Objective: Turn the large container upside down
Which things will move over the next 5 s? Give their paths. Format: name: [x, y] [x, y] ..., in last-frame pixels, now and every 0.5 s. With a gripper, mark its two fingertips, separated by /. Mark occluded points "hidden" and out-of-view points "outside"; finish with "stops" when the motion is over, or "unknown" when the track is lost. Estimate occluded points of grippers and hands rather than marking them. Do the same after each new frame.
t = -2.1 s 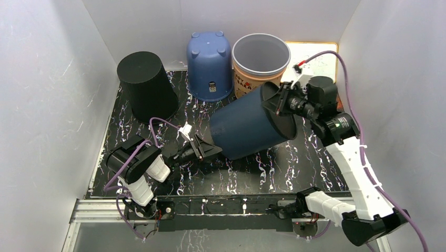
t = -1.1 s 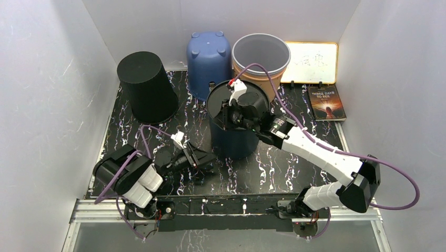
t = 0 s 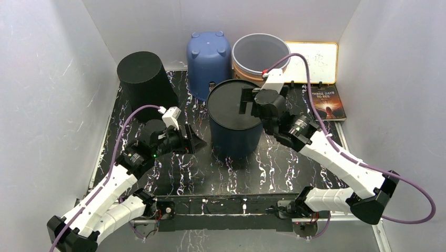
dark navy bin: [236, 118] [236, 118] [225, 118] [173, 127] [143, 138] [147, 141] [155, 142] [155, 142] [148, 142] [131, 140] [114, 139]
robot's left gripper: [194, 143]/[206, 143] [187, 132]/[201, 134] [182, 122]/[196, 125] [176, 118]/[191, 122] [174, 106]/[189, 112] [174, 107]/[189, 112] [178, 113]/[193, 117] [180, 109]/[195, 114] [181, 110]/[196, 114] [180, 111]/[194, 116] [178, 113]/[193, 118]
robot's right gripper: [244, 98]/[268, 98] [259, 101]/[281, 103] [239, 104]/[256, 106] [179, 109]/[194, 109] [139, 119]/[152, 117] [158, 119]/[173, 115] [177, 110]/[193, 104] [202, 137]/[221, 131] [184, 152]/[201, 146] [152, 151]/[167, 145] [171, 140]/[188, 133]

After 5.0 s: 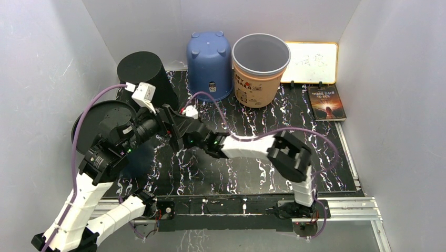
light grey bin: [260, 67] [260, 67] [260, 67] [262, 67] [268, 69] [270, 74] [272, 76] [279, 83] [295, 65] [291, 48] [239, 67]
orange bucket: [259, 77] [259, 77] [259, 77] [261, 77] [265, 79] [265, 85] [262, 90] [271, 101] [272, 97] stops
robot's left gripper: [178, 113]/[193, 118] [179, 115]/[195, 120] [182, 121]/[199, 124] [182, 122]/[200, 125] [182, 125]/[199, 128] [181, 127]/[199, 130] [184, 131]/[201, 133] [184, 134]/[200, 135] [184, 133]/[201, 134] [170, 109]/[189, 110] [145, 97]/[167, 97]
robot's right gripper: [171, 141]/[188, 133] [215, 86]/[237, 83] [230, 57]/[251, 54] [237, 63]/[247, 61] [243, 61]/[243, 61] [249, 58]/[250, 58] [250, 65]/[250, 65] [250, 71]/[251, 71] [268, 49]/[268, 49] [282, 42]/[283, 41] [212, 78]/[213, 77]

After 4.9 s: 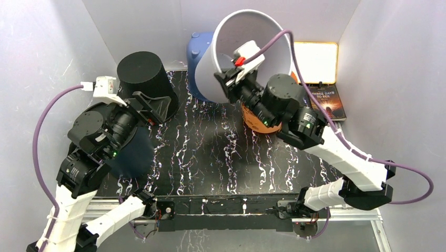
light grey bin: [242, 58] [218, 124] [209, 142] [192, 154] [194, 156] [211, 151] [202, 144] [201, 139] [212, 125] [217, 127] [223, 128]
robot's left gripper: [148, 97]/[169, 97] [142, 101]/[164, 100] [146, 104]/[167, 103] [147, 105]/[168, 104] [152, 110]/[173, 109] [154, 110]/[175, 109] [155, 109]/[176, 108] [153, 110]/[174, 109] [155, 111]/[176, 110] stops
robot's right gripper: [217, 72]/[217, 72] [197, 127]/[198, 127] [218, 135]/[219, 135] [208, 145]/[208, 145] [223, 149]/[224, 149] [238, 150]/[238, 150] [228, 141]/[228, 141] [229, 135]/[229, 135] [249, 132]/[249, 132] [255, 135]/[255, 135] [256, 155]/[257, 156]

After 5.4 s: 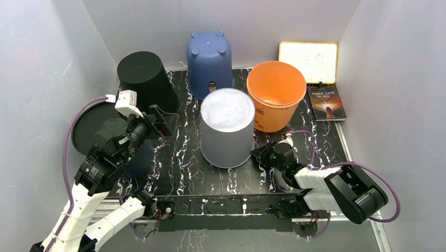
light grey bin: [227, 128] [206, 122] [184, 115] [180, 113] stops
orange bucket: [275, 95] [270, 93] [264, 89] [263, 87] [263, 87] [263, 87] [263, 87] [265, 93] [262, 98] [256, 111] [252, 117]
robot's right gripper: [253, 152]/[254, 153] [247, 142]/[256, 146] [211, 134]/[227, 137] [208, 137]/[226, 136] [216, 100]/[238, 95] [237, 77]/[258, 72] [242, 88]/[257, 82] [249, 89]/[249, 89] [250, 86]/[250, 86] [261, 102]/[261, 102] [267, 109]/[267, 109]

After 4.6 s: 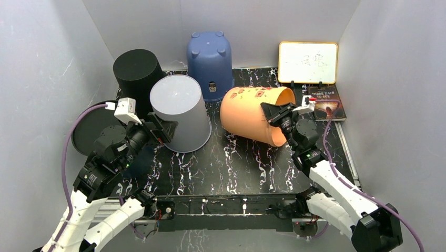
orange bucket: [257, 115] [251, 117] [253, 119] [247, 111] [256, 105] [254, 116] [252, 124] [253, 125] [254, 125] [247, 125] [243, 125]
robot's left gripper: [157, 123]/[177, 121] [157, 124]/[177, 122] [158, 123]/[178, 122] [157, 121]/[177, 120] [156, 122]/[176, 120] [160, 123]/[181, 121] [160, 123]/[181, 122] [163, 124]/[183, 122] [168, 127]/[188, 126] [170, 128]/[190, 127] [170, 131]/[190, 130]
robot's right gripper: [263, 103]/[263, 103] [267, 111]/[267, 112] [269, 113]/[269, 114] [267, 105]/[267, 105] [277, 106]/[277, 106] [285, 125]/[283, 131] [279, 132]/[279, 138] [286, 121]/[290, 127] [286, 113]/[300, 124] [275, 91]/[294, 97] [275, 88]/[296, 91]

